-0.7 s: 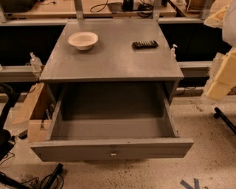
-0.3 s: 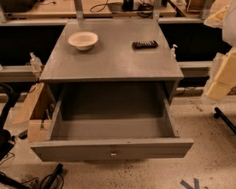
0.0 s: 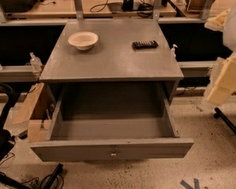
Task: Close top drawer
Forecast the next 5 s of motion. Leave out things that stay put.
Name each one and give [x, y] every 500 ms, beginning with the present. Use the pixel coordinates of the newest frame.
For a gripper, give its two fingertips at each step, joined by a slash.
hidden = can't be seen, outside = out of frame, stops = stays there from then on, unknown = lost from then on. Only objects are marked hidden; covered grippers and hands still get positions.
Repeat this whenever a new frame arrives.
gray top drawer: [112, 121] [112, 121] [112, 121] [112, 121] [112, 121] [112, 121] [112, 121] [112, 121] [112, 121] [112, 118] [112, 113]
robot gripper with yellow fingers: [206, 25]/[208, 104] [214, 48]/[212, 132] [210, 84]/[206, 144] [199, 124]/[197, 144] [192, 138]/[192, 143] [192, 139]/[191, 145] [182, 145]/[181, 150] [164, 151]/[164, 155] [151, 151]/[151, 155] [143, 148]/[143, 152] [142, 143]/[142, 147]

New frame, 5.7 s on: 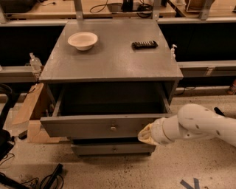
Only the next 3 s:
gray top drawer: [112, 106] [112, 102] [112, 100] [112, 97] [112, 96] [112, 94] [112, 92]
robot gripper with yellow fingers: [139, 135]/[139, 139] [136, 128]/[137, 131] [136, 124]/[137, 127] [139, 119]/[139, 121] [140, 115]/[140, 118] [140, 112]/[140, 114] [140, 108]/[140, 111]

